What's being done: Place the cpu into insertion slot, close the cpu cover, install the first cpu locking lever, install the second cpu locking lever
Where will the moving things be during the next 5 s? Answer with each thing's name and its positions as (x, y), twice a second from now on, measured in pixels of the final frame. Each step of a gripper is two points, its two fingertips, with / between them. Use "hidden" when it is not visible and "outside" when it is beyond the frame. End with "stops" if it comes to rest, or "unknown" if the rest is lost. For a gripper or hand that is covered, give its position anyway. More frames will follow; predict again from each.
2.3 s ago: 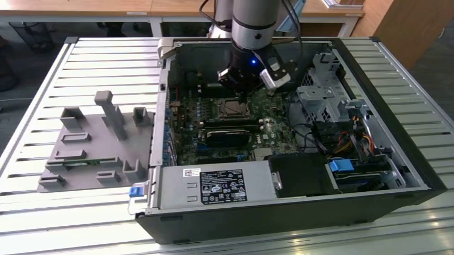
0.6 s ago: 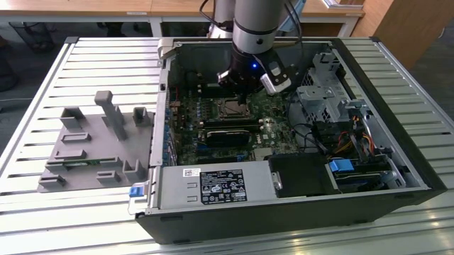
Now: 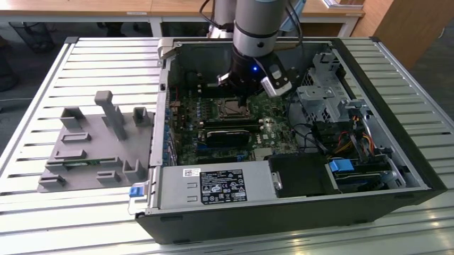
gripper: (242, 105)/(242, 105) (242, 107)/(242, 107) (242, 108)/(242, 108) (242, 110)/(242, 110) (238, 110)/(238, 110) (233, 111)/(233, 111) (231, 112)/(231, 112) (231, 112)/(231, 112) (230, 113)/(230, 113) (227, 114)/(227, 114) (226, 116)/(226, 116)

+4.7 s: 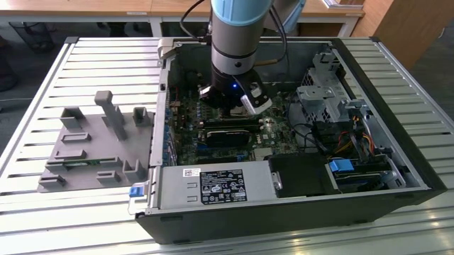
gripper: (226, 115)/(226, 115) (226, 116)/(225, 117) (225, 117)/(224, 117) (222, 118)/(222, 118) (221, 118)/(221, 119) stops

